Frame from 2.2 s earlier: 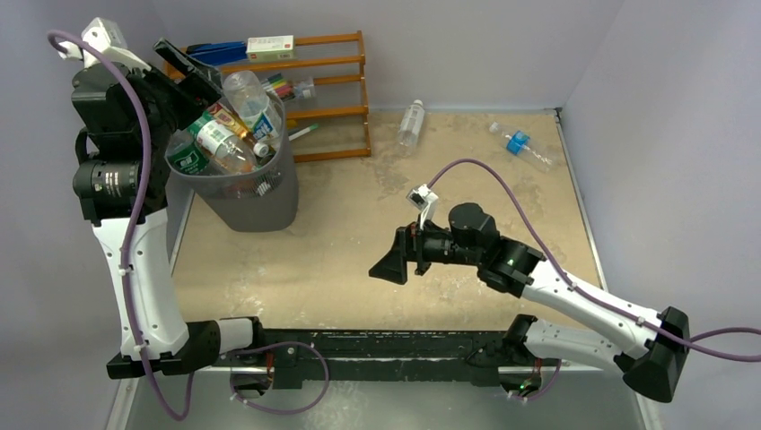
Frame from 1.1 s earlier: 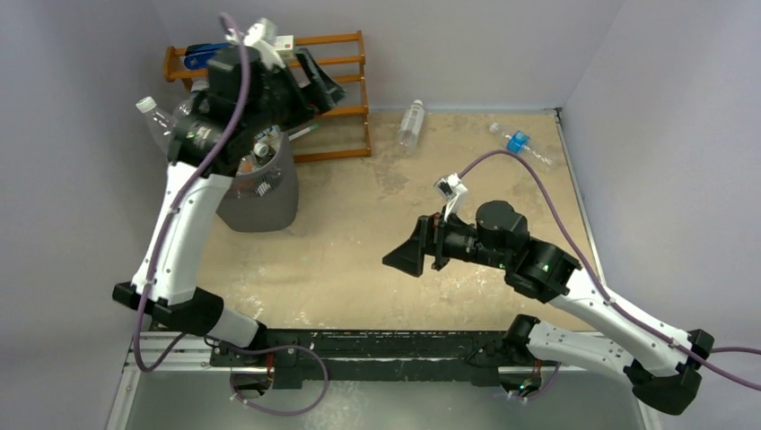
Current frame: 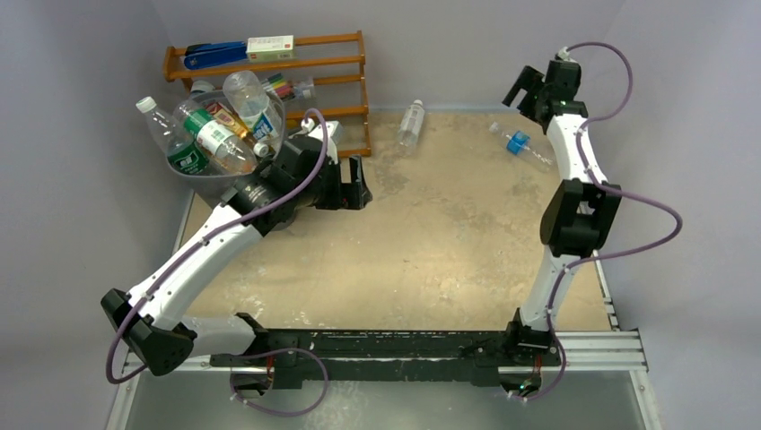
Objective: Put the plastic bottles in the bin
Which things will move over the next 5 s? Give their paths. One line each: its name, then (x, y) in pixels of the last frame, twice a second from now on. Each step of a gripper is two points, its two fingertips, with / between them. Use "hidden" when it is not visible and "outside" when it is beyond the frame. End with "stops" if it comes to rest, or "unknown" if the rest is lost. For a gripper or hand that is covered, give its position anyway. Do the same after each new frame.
small clear bottle with blue label: (521, 145) (519, 156) (517, 167) (538, 194) (553, 222) hidden hidden hidden (584, 244) (570, 254) (553, 267)
robot's left gripper: (337, 195)/(371, 197) (357, 219)/(390, 227) (380, 238)/(414, 250) (371, 233)/(407, 241) (370, 234)/(406, 243) (377, 237)/(412, 247) (364, 240)/(399, 251) (366, 241)/(401, 252) stops
robot's right gripper: (505, 100)/(534, 115) (522, 121)/(548, 136) (510, 151)/(537, 164) (501, 159)/(527, 172) (514, 152)/(543, 167) (525, 223)/(551, 246) (548, 210)/(573, 236) (568, 202)/(593, 227) (578, 204)/(602, 230) (572, 218)/(595, 242) (562, 228)/(586, 255)

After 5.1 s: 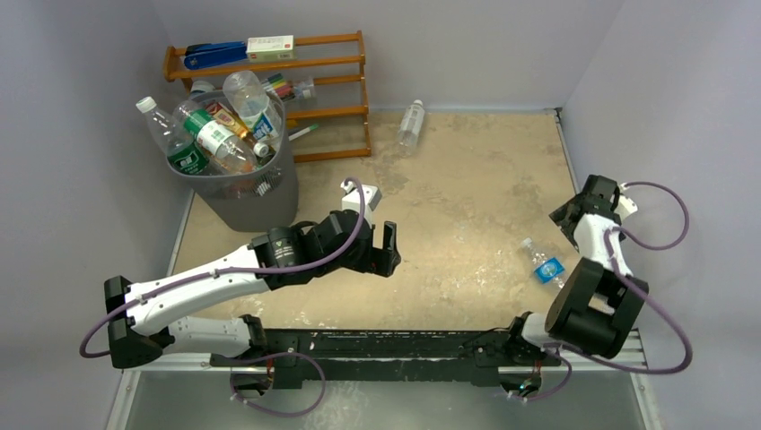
small clear bottle with blue label: (549, 270) (550, 269) (553, 268) (554, 267) (554, 267) (554, 267) (553, 268) (552, 268) (555, 265) (554, 263) (523, 249)
robot's left gripper: (364, 249)/(399, 258) (361, 250)/(396, 258) (361, 251)/(395, 259) (365, 251)/(399, 260) (365, 254)/(399, 264) (354, 258)/(388, 270) (356, 260)/(390, 272) (360, 261)/(394, 275) (365, 263)/(399, 277) (368, 265)/(402, 279) (377, 265)/(410, 278)
robot's right gripper: (562, 225)/(585, 253) (537, 219)/(563, 243) (514, 218)/(542, 238) (530, 200)/(555, 228) (531, 236)/(532, 272) (543, 241)/(537, 275) (561, 231)/(554, 265) (575, 233)/(568, 267) (565, 252)/(560, 285) (558, 257)/(556, 282) (515, 236)/(520, 256)

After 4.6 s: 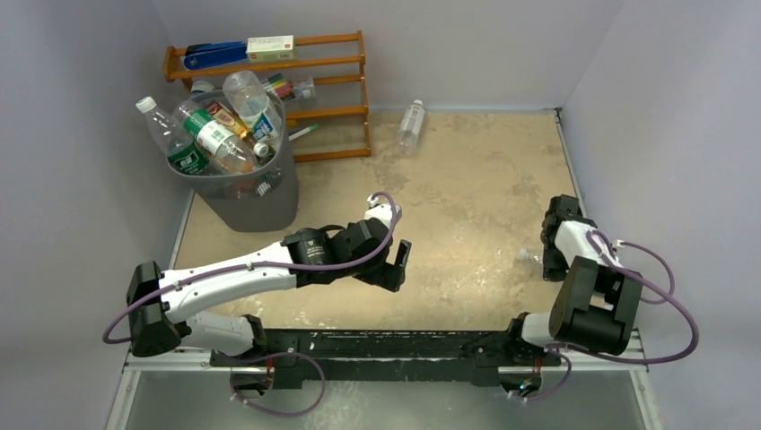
small clear bottle with blue label: (554, 263) (517, 247) (471, 231) (438, 156) (384, 135) (373, 150) (371, 157) (368, 160) (365, 164) (295, 115) (220, 64)
robot's left gripper: (369, 265)/(403, 279) (377, 265)/(411, 278) (370, 252)/(405, 262) (305, 210)/(344, 205) (280, 185)/(317, 175) (319, 167)/(353, 156) (341, 157)/(375, 150) (349, 147)/(378, 141) (351, 137)/(376, 133) (321, 96)/(346, 89) (183, 23)/(198, 5)
robot's right gripper: (558, 257)/(556, 281) (506, 232)/(513, 252) (457, 227)/(472, 240) (432, 162)/(450, 169) (369, 137)/(384, 132) (372, 177)/(378, 159) (364, 189)/(370, 173) (360, 197)/(367, 180) (358, 197)/(370, 172) (372, 203)/(389, 173) (382, 215)/(401, 186)

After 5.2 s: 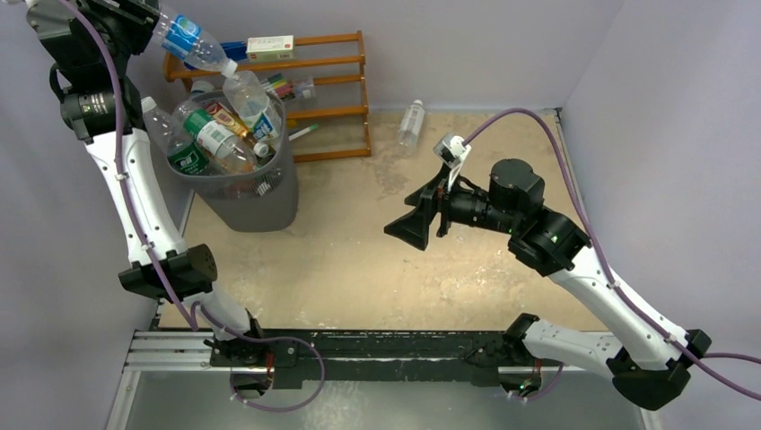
small clear bottle with blue label: (184, 39) (198, 48) (219, 69) (216, 80) (211, 76) (208, 78) hidden hidden hidden (208, 78) (208, 78)
robot's left gripper: (145, 9)/outside (140, 15)/outside (186, 36)/(208, 25) (182, 51)/(204, 40) (173, 51)/(195, 40) (175, 51)/(197, 40) (196, 69)/(217, 59) (198, 77)/(224, 64) (188, 76)/(221, 59) (162, 62)/(198, 41) (157, 67)/(194, 41)
robot's right gripper: (385, 226)/(404, 200) (377, 234)/(395, 211) (373, 236)/(392, 213) (376, 240)/(395, 217) (377, 241)/(396, 217) (376, 241)/(395, 217) (377, 245)/(395, 222) (376, 245)/(395, 222) (377, 244)/(395, 221) (377, 243)/(395, 220) (380, 250)/(399, 230)

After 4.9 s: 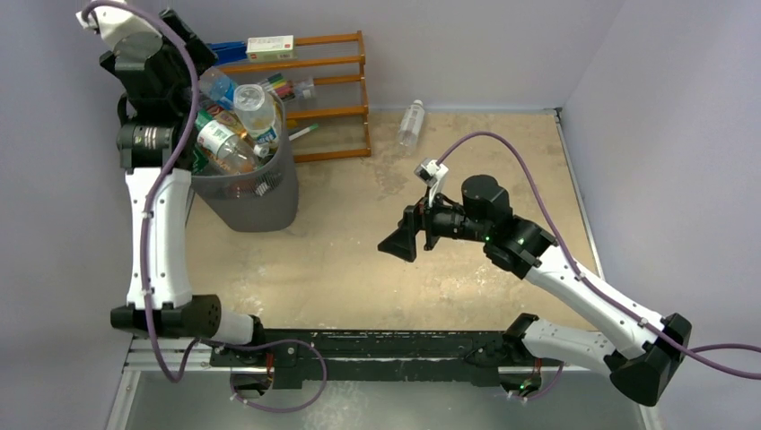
clear bottle with white label: (411, 125) (411, 125) (411, 125) (411, 125) (411, 125) hidden hidden (411, 125) (405, 122) (387, 121) (375, 143)
robot's left gripper: (157, 62)/(193, 37) (163, 80)/(197, 53) (202, 92)/(232, 70) (308, 114)/(345, 106) (379, 142)/(419, 149) (395, 137)/(427, 146) (389, 139)/(418, 148) (389, 145)/(414, 153) (386, 156)/(403, 160) (364, 141)/(385, 145) (347, 182)/(366, 187)
robot's right gripper: (379, 245)/(397, 224) (390, 280)/(409, 267) (396, 283)/(412, 278) (401, 271)/(419, 273) (397, 267)/(415, 271) (397, 262)/(415, 263) (393, 267)/(412, 269) (386, 263)/(405, 266) (377, 253)/(396, 256) (380, 233)/(397, 231) (396, 188)/(416, 183)

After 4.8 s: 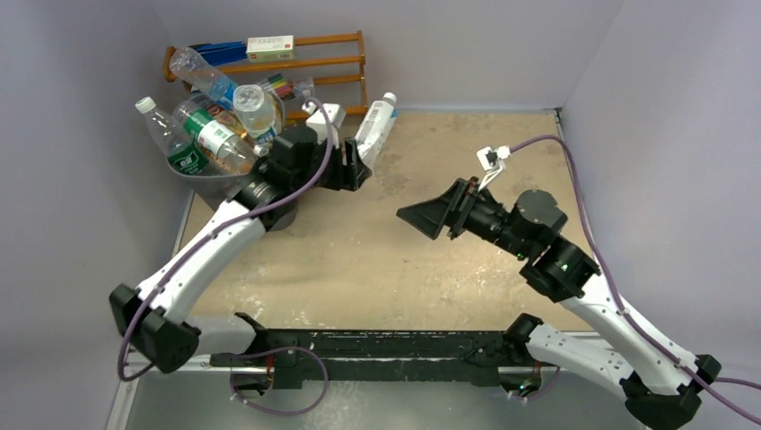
clear bottle with white label: (375, 131) (373, 155) (369, 160) (376, 159) (385, 157) (384, 159) (385, 160) (388, 166) (388, 166) (387, 164) (376, 172)
large clear bottle with blue-green label: (257, 118) (257, 118) (257, 118) (257, 118) (257, 118) (257, 118) (257, 118) (257, 118) (257, 118) (243, 134) (243, 136)
robot's left gripper: (348, 168)/(369, 172) (342, 195)/(359, 200) (337, 200)/(353, 206) (349, 203)/(362, 208) (359, 196)/(370, 201) (359, 200)/(371, 205) (361, 202)/(373, 206) (361, 205)/(373, 210) (350, 198)/(372, 205) (352, 191)/(377, 202) (358, 186)/(383, 198)
robot's right gripper: (398, 209)/(415, 204) (394, 149)/(419, 151) (403, 135)/(420, 135) (400, 137)/(410, 138) (398, 143)/(409, 144) (396, 142)/(406, 142) (394, 141)/(405, 141) (392, 140)/(400, 141) (393, 141)/(402, 141) (387, 143)/(396, 142) (368, 160)/(378, 157)

